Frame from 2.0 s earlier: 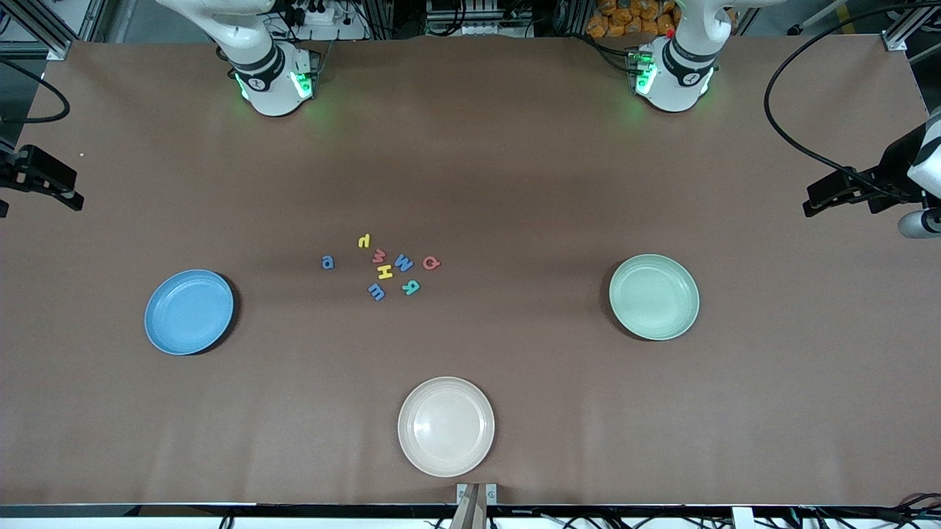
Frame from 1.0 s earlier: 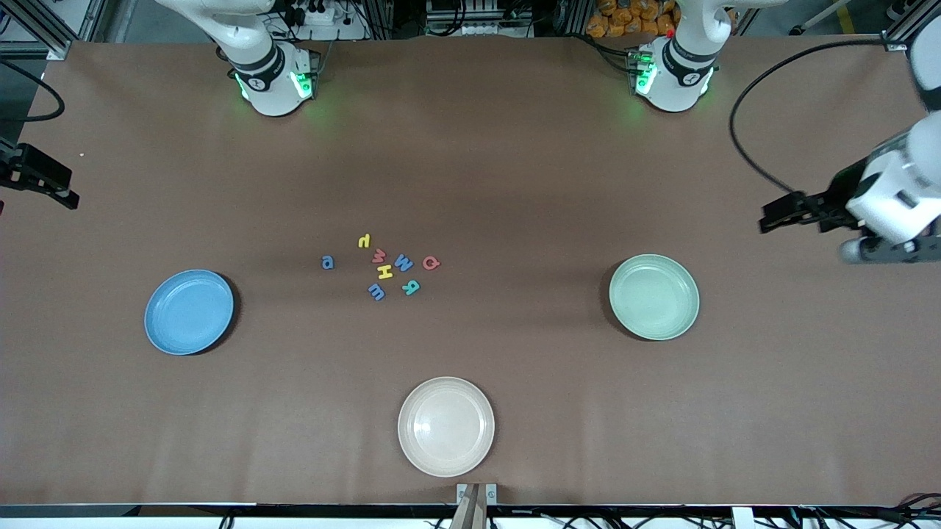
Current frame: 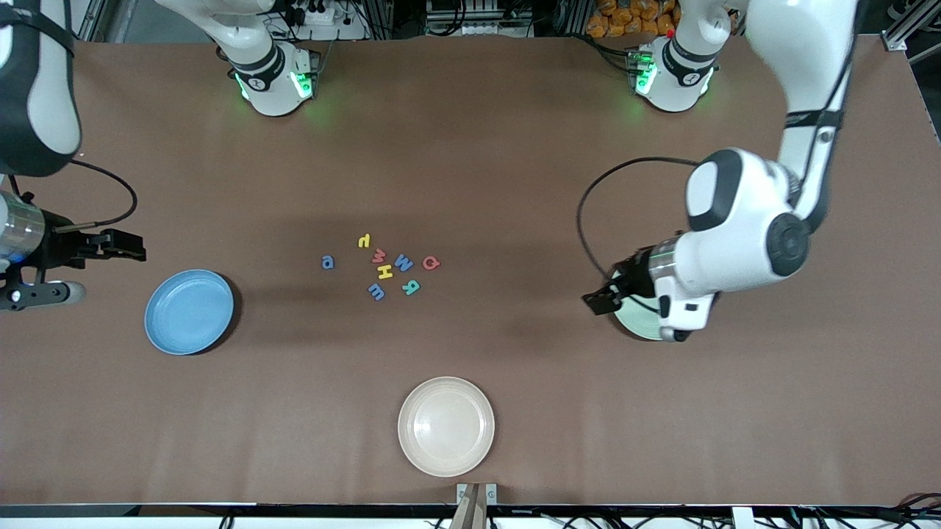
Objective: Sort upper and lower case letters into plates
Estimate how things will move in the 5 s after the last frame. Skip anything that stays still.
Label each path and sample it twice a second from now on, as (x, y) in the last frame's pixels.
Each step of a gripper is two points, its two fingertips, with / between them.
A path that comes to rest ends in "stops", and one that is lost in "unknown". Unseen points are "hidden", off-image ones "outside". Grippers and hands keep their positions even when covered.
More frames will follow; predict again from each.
robot's left gripper: (586, 301)/(614, 270) (545, 307)/(565, 273) (503, 327)/(513, 289) (472, 325)/(470, 284) (454, 306)/(446, 269) (445, 299)/(436, 263) (440, 288)/(432, 254) (443, 286)/(435, 253) (437, 280)/(430, 247) (433, 282)/(426, 249) (430, 282)/(423, 250)
robot's right gripper: (86, 262)/(142, 255) (92, 270)/(146, 264) (149, 285)/(194, 280) (244, 291)/(286, 294) (269, 253)/(310, 253) (282, 243)/(322, 240) (301, 253)/(339, 248) (305, 262)/(342, 257) stops

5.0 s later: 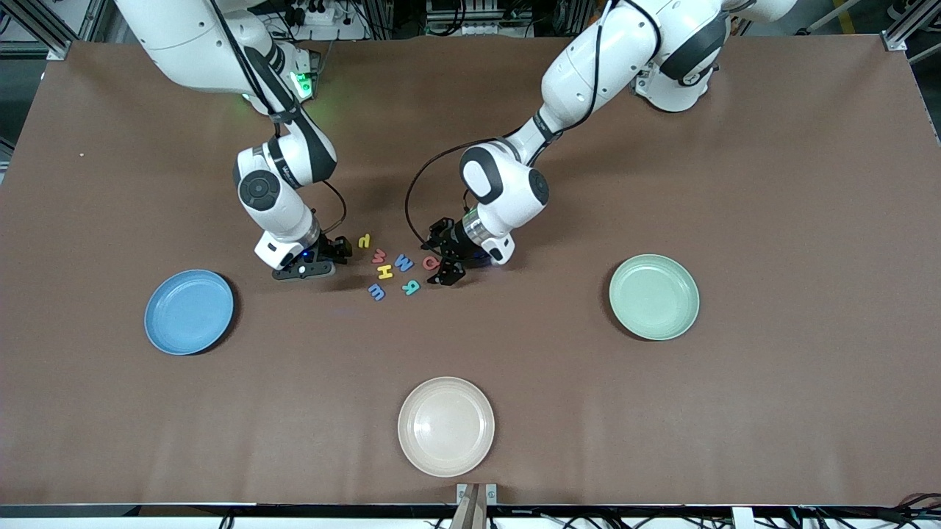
red letter Q: (431, 263) (431, 263) (431, 263) (431, 263) (431, 263) (431, 261) (445, 260) (469, 260) (493, 260) hidden hidden
robot's left gripper: (430, 282)/(423, 250) (427, 279)/(422, 256) (427, 280)/(422, 257) (427, 279)/(422, 256) (430, 276)/(425, 253) (429, 269)/(426, 253) (429, 268)/(427, 255) (446, 278)/(444, 264) (472, 270)/(474, 256) (559, 259)/(568, 248) (623, 254)/(636, 250)
robot's right gripper: (311, 265)/(343, 261) (322, 266)/(332, 265) (302, 272)/(313, 271) (249, 280)/(261, 278) (178, 296)/(190, 292) (157, 309)/(188, 297) (151, 309)/(193, 294) (154, 309)/(196, 293) (188, 306)/(230, 295) (251, 289)/(292, 289) (317, 264)/(355, 272)

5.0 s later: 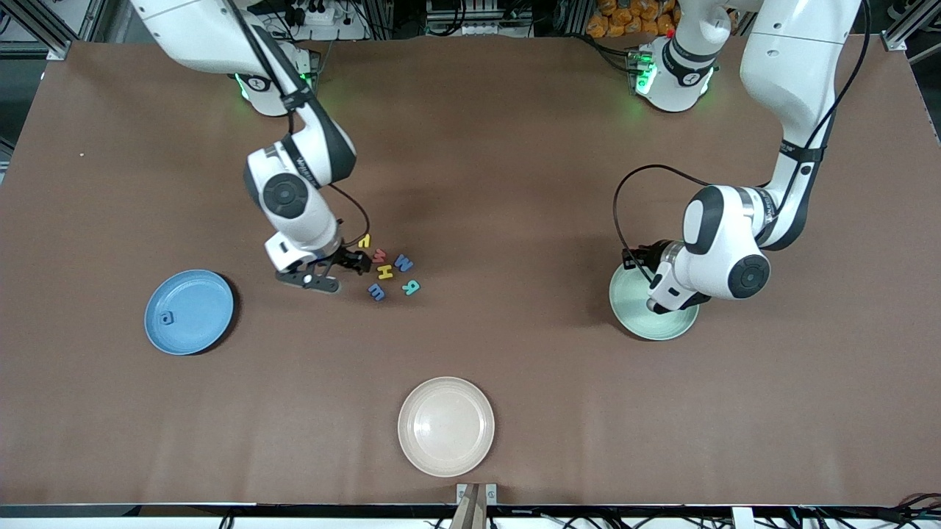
robot's left gripper: (625, 254)/(639, 250) (644, 274)/(659, 274) (637, 285)/(669, 286) (627, 295)/(666, 297) (609, 304)/(650, 316) (576, 319)/(616, 335) (570, 321)/(608, 342) stops
robot's right gripper: (321, 263)/(359, 271) (359, 249)/(395, 257) (358, 250)/(393, 258) (361, 253)/(396, 261) (359, 257)/(394, 265) (357, 253)/(392, 261) (359, 255)/(394, 262) (360, 256)/(394, 264) (359, 254)/(393, 263) (373, 258)/(386, 262) (373, 258)/(383, 261)

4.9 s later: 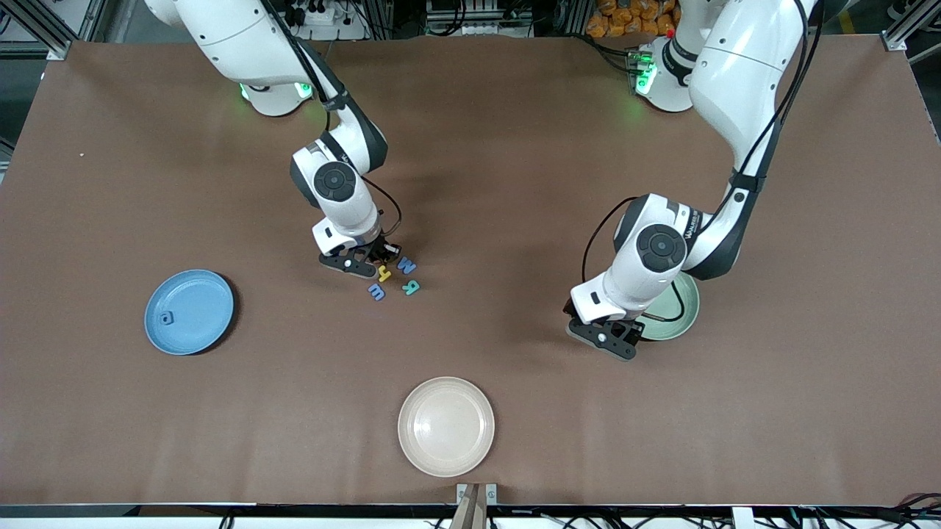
robot's left gripper: (574, 323)/(612, 342) (574, 321)/(612, 341) (563, 317)/(602, 336) (482, 302)/(519, 319) (435, 305)/(469, 327) (414, 294)/(447, 315) (397, 272)/(429, 292) (407, 281)/(438, 301) stops
robot's right gripper: (374, 259)/(384, 261) (347, 266)/(357, 269) (257, 291)/(268, 294) (186, 298)/(198, 301) (159, 309)/(193, 316) (157, 311)/(196, 319) stops

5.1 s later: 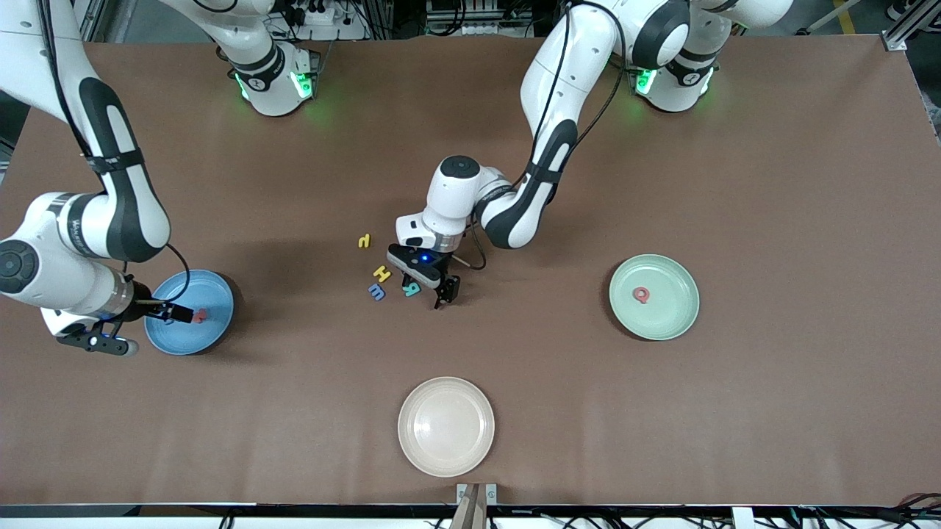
robot's left gripper: (405, 285)/(435, 306) (406, 285)/(435, 305) (405, 288)/(426, 303) (407, 291)/(425, 305) (404, 292)/(422, 306) (404, 292)/(421, 306) (405, 294)/(418, 304) stops
robot's right gripper: (149, 310)/(188, 318) (141, 309)/(181, 318) (140, 310)/(180, 319) (139, 310)/(179, 319) (135, 313)/(176, 322) (136, 313)/(177, 322) (136, 313)/(177, 322) (136, 313)/(177, 322) (146, 315)/(187, 322) (169, 318)/(211, 323) (190, 319)/(233, 321)

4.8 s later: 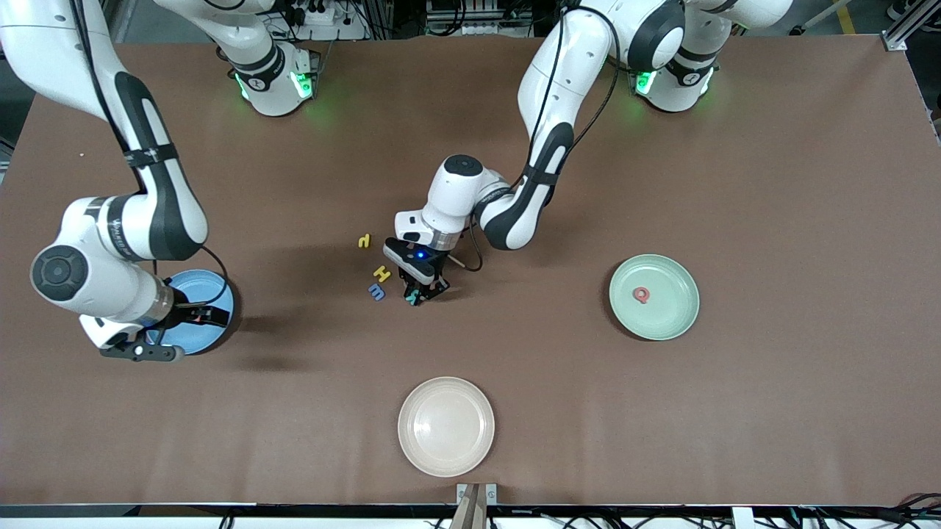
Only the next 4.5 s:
robot's left gripper: (406, 296)/(415, 303) (406, 296)/(415, 303) (402, 293)/(411, 299) (425, 299)/(435, 305) (482, 295)/(492, 302) (565, 296)/(573, 305) (632, 304)/(638, 315) (648, 290)/(654, 300) (669, 281)/(676, 297) (655, 275)/(677, 309)
robot's right gripper: (181, 319)/(224, 322) (209, 313)/(250, 313) (222, 307)/(263, 307) (244, 310)/(285, 306) (304, 313)/(345, 302) (359, 304)/(395, 289) (359, 300)/(393, 284) (357, 301)/(390, 284) (360, 300)/(389, 285) (369, 296)/(379, 291)

